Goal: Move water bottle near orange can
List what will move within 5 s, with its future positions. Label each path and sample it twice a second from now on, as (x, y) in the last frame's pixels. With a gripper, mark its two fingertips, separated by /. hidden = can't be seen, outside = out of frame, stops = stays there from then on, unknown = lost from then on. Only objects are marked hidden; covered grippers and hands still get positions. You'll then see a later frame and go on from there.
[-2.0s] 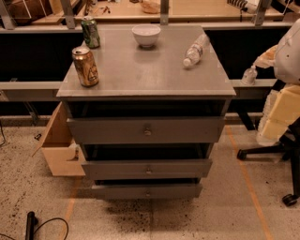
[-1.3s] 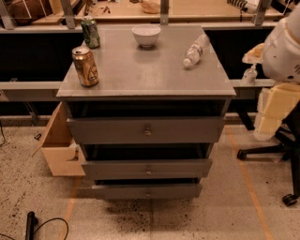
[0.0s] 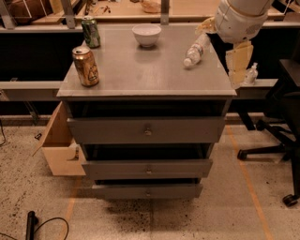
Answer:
robot gripper: (195, 31)/(235, 88) (208, 22)/(242, 83) (220, 8)/(250, 74) (221, 6)/(253, 68) (216, 14)/(253, 69) (214, 19)/(253, 69) (212, 24)/(252, 69) (207, 30)/(248, 66) (195, 32)/(238, 62) (184, 35)/(228, 59) (175, 41)/(219, 60)

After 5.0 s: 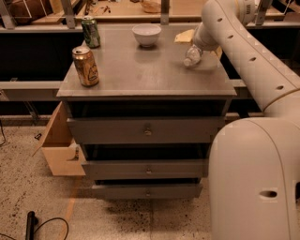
clear plastic water bottle: (196, 50) (197, 50) (197, 49) (196, 49) (197, 47) (199, 43) (201, 37) (187, 37) (164, 40) (148, 43) (142, 44)
robot gripper: (175, 41)/(219, 60) (177, 51)/(212, 61) (186, 56)/(209, 60) (186, 56)/(208, 60) (187, 55)/(208, 60) (188, 52)/(209, 57) (189, 45)/(210, 51) (176, 47)/(196, 52) (154, 50)/(176, 53) (141, 54)/(163, 56) (136, 56)/(158, 57)

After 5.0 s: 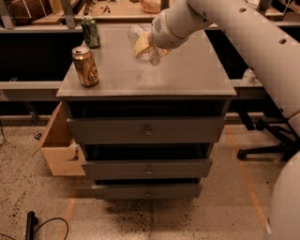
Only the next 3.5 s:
clear plastic water bottle: (142, 44) (131, 51) (120, 59) (112, 65) (108, 69) (105, 72) (104, 74) (104, 74)
robot gripper: (136, 56)/(158, 57) (125, 64)/(147, 63) (114, 71)/(136, 69) (103, 76)/(128, 74) (91, 75)/(128, 74) (85, 73)/(129, 73) (90, 68)/(134, 69) (99, 64)/(137, 67)

